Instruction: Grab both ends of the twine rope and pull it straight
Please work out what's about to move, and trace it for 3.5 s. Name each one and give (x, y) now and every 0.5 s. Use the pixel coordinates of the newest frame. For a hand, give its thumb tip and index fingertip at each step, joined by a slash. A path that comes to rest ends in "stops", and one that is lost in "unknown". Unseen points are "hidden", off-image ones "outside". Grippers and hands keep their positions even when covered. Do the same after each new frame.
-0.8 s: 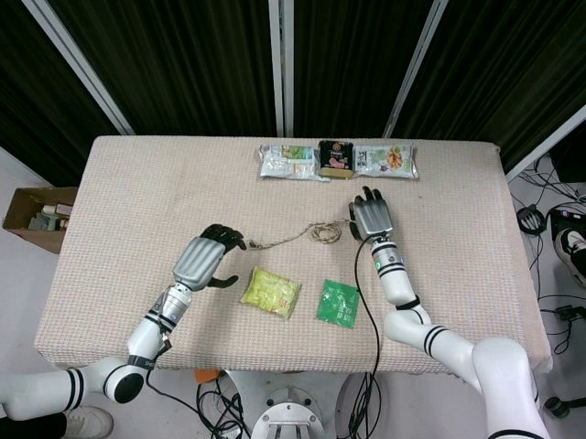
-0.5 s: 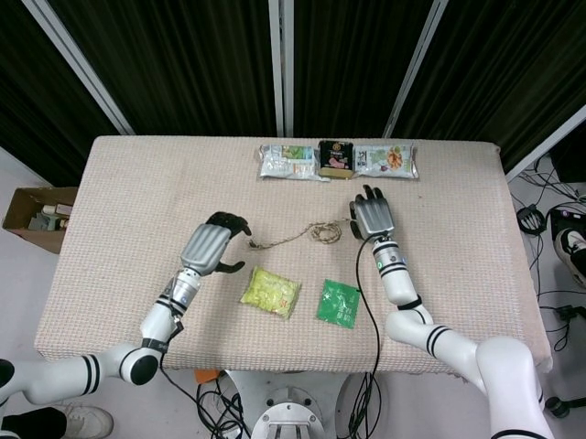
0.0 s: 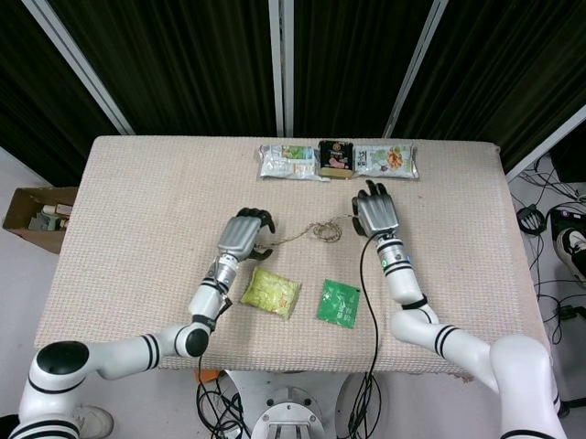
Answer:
left robot hand: (271, 251)/(273, 230) (276, 249)/(276, 236) (276, 245)/(275, 239) (250, 235)/(250, 230) (201, 229)/(200, 224) (168, 229)/(166, 224) (166, 231)/(165, 227) (168, 237)/(167, 227)
right robot hand: (354, 219)/(355, 213) (357, 218)/(358, 212) (359, 218)/(360, 212) (376, 215)/(377, 210) (419, 220)/(421, 215) (452, 229)/(455, 224) (451, 237)/(453, 231) (450, 245)/(450, 234)

